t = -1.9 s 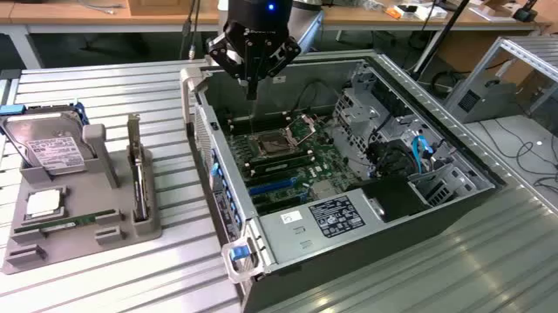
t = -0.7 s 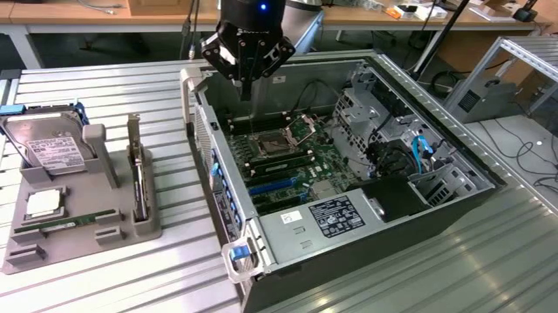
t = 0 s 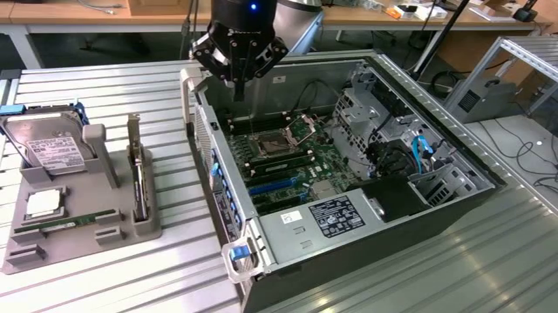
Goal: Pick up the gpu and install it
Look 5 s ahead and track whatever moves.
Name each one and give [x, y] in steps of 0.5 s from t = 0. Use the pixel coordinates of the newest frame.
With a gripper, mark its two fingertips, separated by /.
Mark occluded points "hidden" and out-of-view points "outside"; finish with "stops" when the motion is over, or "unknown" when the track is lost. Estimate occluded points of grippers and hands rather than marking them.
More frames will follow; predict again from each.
gripper: [238, 97]/[237, 97] [233, 97]/[233, 97] [232, 97]/[232, 97] [231, 97]/[231, 97] [231, 97]/[230, 97] [230, 97]/[230, 97] [229, 98]/[228, 98] stops

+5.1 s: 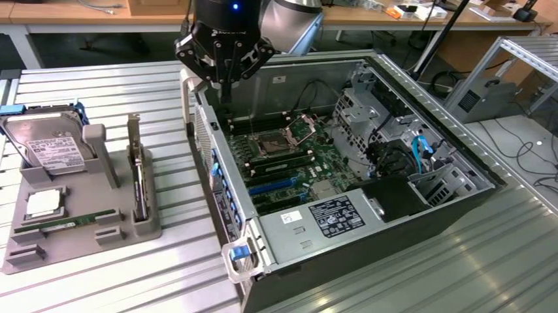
gripper: [225, 98]/[224, 98] [224, 98]/[224, 98] [223, 98]/[223, 98] [222, 98]/[222, 98] [222, 98]/[221, 98] [221, 99]/[220, 99] [219, 99]/[219, 99] [218, 99]/[218, 99] [216, 99]/[216, 99] [214, 99]/[213, 99] [212, 100]/[211, 100]

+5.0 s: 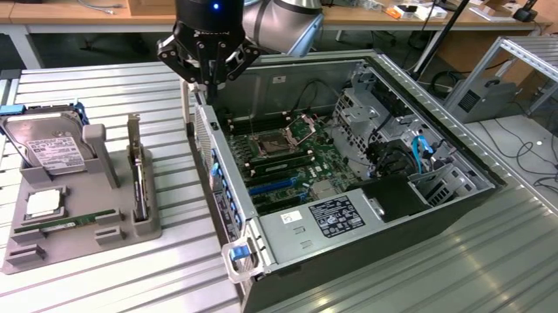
gripper: [212, 100]/[211, 100] [209, 100]/[208, 100] [207, 100]/[206, 100] [204, 100]/[204, 100] [202, 101]/[202, 101] [200, 101]/[200, 101] [198, 101]/[197, 101] [194, 102]/[193, 102] [191, 102]/[190, 102] [187, 102]/[187, 102] [184, 103]/[184, 103]

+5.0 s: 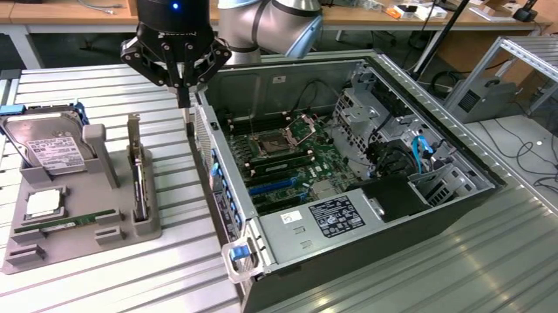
gripper: [184, 103]/[184, 103] [182, 103]/[181, 103] [178, 103]/[178, 103] [176, 104]/[176, 104] [172, 104]/[172, 104] [168, 105]/[167, 105] [163, 105]/[162, 105] [158, 106]/[158, 106] [156, 106]/[155, 106] [153, 106]/[153, 106] [151, 107]/[151, 107]

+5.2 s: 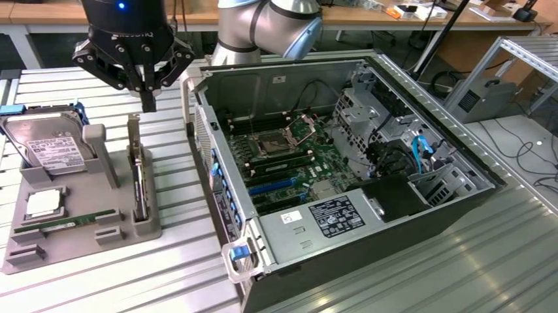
gripper: [150, 107]/[150, 107] [147, 107]/[147, 107] [145, 107]/[145, 107] [144, 107]/[144, 107] [140, 108]/[140, 108] [139, 108]/[139, 108] [139, 108]/[139, 108] [139, 108]/[139, 108] [150, 107]/[128, 109] stops

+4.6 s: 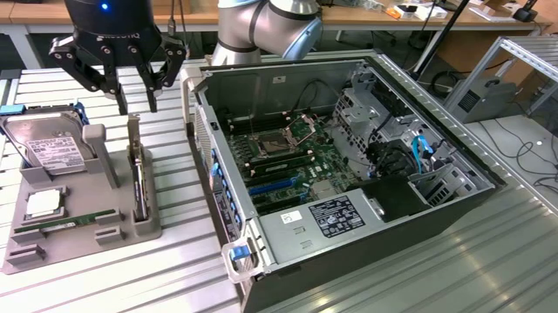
gripper: [152, 107]/[126, 109] [152, 109]/[126, 111] [152, 111]/[127, 113] [153, 112]/[127, 114] [153, 114]/[127, 116] [153, 115]/[128, 118] [153, 117]/[128, 119] stops

